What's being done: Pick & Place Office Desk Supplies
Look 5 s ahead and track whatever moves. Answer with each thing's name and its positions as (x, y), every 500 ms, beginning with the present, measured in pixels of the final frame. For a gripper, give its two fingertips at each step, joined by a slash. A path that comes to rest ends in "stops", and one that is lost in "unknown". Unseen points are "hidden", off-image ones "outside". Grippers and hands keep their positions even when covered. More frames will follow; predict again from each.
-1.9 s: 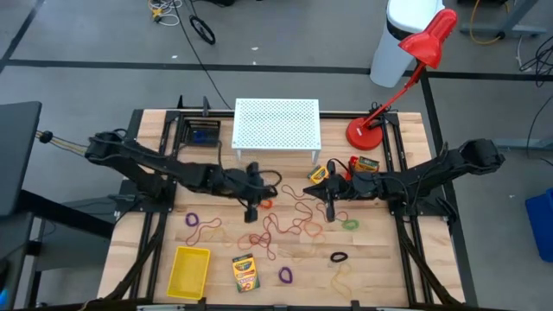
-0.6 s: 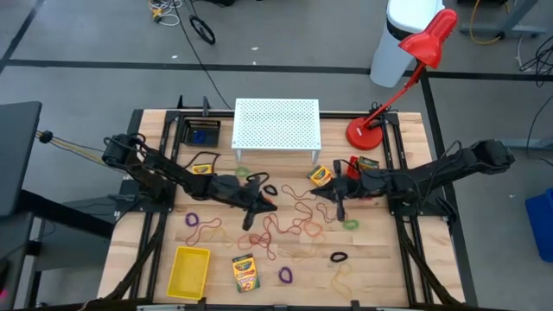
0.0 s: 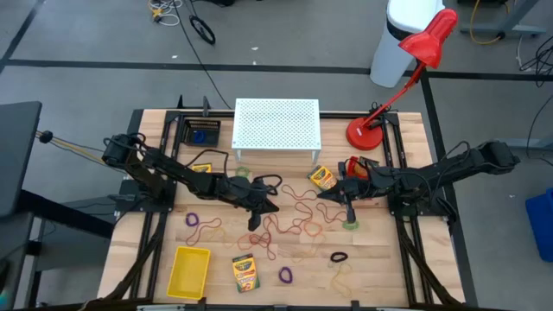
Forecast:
long red rubber band: (269, 239) (269, 239) (269, 239) (269, 239) (269, 239) (269, 239) (268, 239) (268, 239) (262, 236) (251, 234) (229, 241)
robot's left gripper: (279, 210)/(279, 210) (276, 212)/(276, 212) (276, 212)/(276, 212) (276, 215)/(276, 215) (270, 224)/(270, 226) (267, 225)/(267, 233) (271, 227)/(269, 234) (266, 230)/(266, 230) (264, 219)/(264, 220) (257, 225)/(257, 225) (231, 238)/(231, 238)

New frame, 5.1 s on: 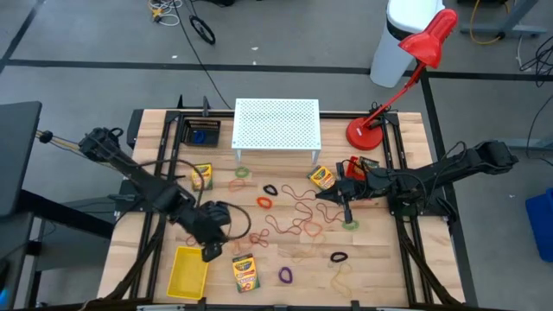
long red rubber band: (225, 243) (204, 258) hidden hidden hidden hidden hidden hidden hidden (194, 273) (193, 271)
robot's left gripper: (226, 240)/(226, 241) (198, 254)/(198, 255) (185, 267)/(185, 267) (179, 273)/(179, 273) (171, 264)/(171, 264) (186, 273)/(187, 273) (193, 268)/(195, 274) (210, 265)/(210, 265) (196, 274)/(196, 274) (179, 273)/(179, 273) (186, 264)/(188, 269)

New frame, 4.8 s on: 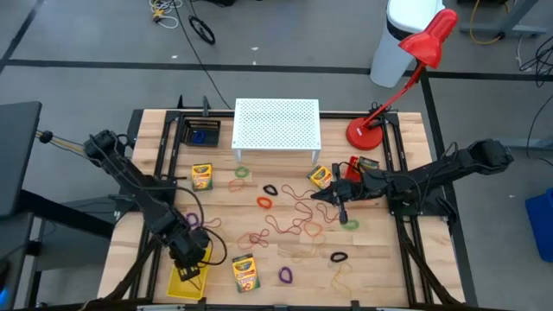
robot's left gripper: (186, 266)/(186, 268) (190, 259)/(194, 268) (173, 267)/(180, 280) (186, 264)/(188, 272) (184, 265)/(184, 265) (185, 264)/(185, 269) (194, 255)/(196, 271) (187, 247)/(187, 263) (204, 263)/(204, 265) (232, 246)/(232, 246) (256, 189)/(256, 191)

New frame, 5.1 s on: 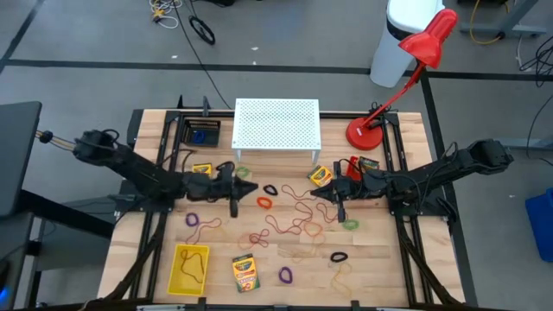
thin orange rubber band: (313, 229) (313, 229) (313, 229) (313, 229) (313, 229) hidden hidden hidden (300, 218) (292, 203) (290, 201)
robot's left gripper: (258, 185)/(259, 186) (271, 180)/(271, 180) (273, 180)/(273, 181) (278, 186)/(278, 187) (284, 193)/(284, 193) (285, 196)/(285, 196) (284, 198)/(284, 198) (284, 196)/(284, 197) (285, 192)/(285, 198) (291, 188)/(292, 197) (292, 194)/(292, 195)
robot's right gripper: (311, 193)/(311, 193) (311, 190)/(311, 190) (312, 184)/(312, 183) (322, 193)/(324, 190) (328, 221)/(334, 210) (316, 230)/(319, 220) (314, 227)/(316, 222) (314, 217)/(314, 217) (303, 189)/(303, 189) (295, 188)/(295, 188) (294, 188)/(296, 184)

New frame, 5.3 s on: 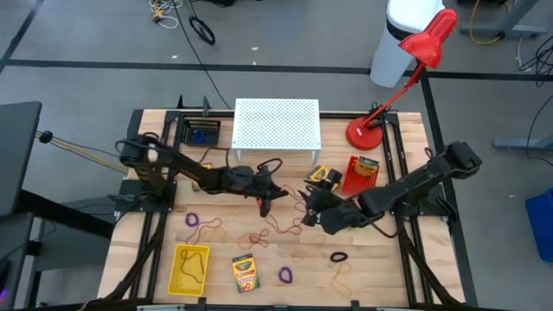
thin orange rubber band: (289, 200) (247, 235) (222, 256) (206, 267) (195, 276) stops
robot's left gripper: (287, 193)/(287, 193) (246, 235)/(245, 235) (204, 268)/(204, 268) (192, 267)/(192, 268) (187, 267)/(189, 273) (206, 259)/(206, 260) (225, 236)/(225, 236) (242, 199)/(242, 200) (250, 191)/(250, 192) (268, 194)/(268, 194) (279, 188)/(279, 189)
robot's right gripper: (299, 189)/(304, 179) (307, 185)/(307, 183) (308, 185)/(308, 184) (308, 185)/(308, 184) (308, 184)/(308, 184) (308, 183)/(308, 183) (308, 183)/(308, 183) (300, 189)/(301, 187) (293, 194)/(293, 194) (310, 189)/(310, 189) (312, 187)/(313, 186)

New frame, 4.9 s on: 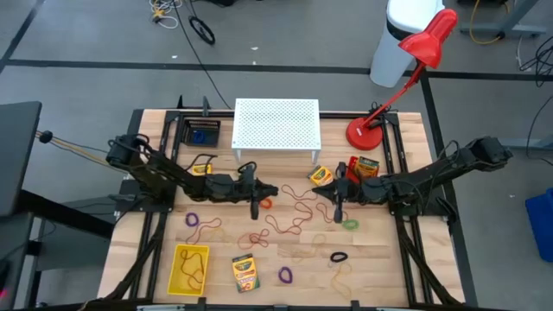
robot's left gripper: (278, 188)/(278, 189) (280, 185)/(280, 186) (286, 188)/(286, 188) (282, 200)/(282, 202) (261, 207)/(262, 212) (261, 198)/(262, 207) (266, 202)/(265, 212) (269, 199)/(268, 209) (272, 190)/(271, 198) (271, 194)/(271, 198) (269, 194)/(269, 195)

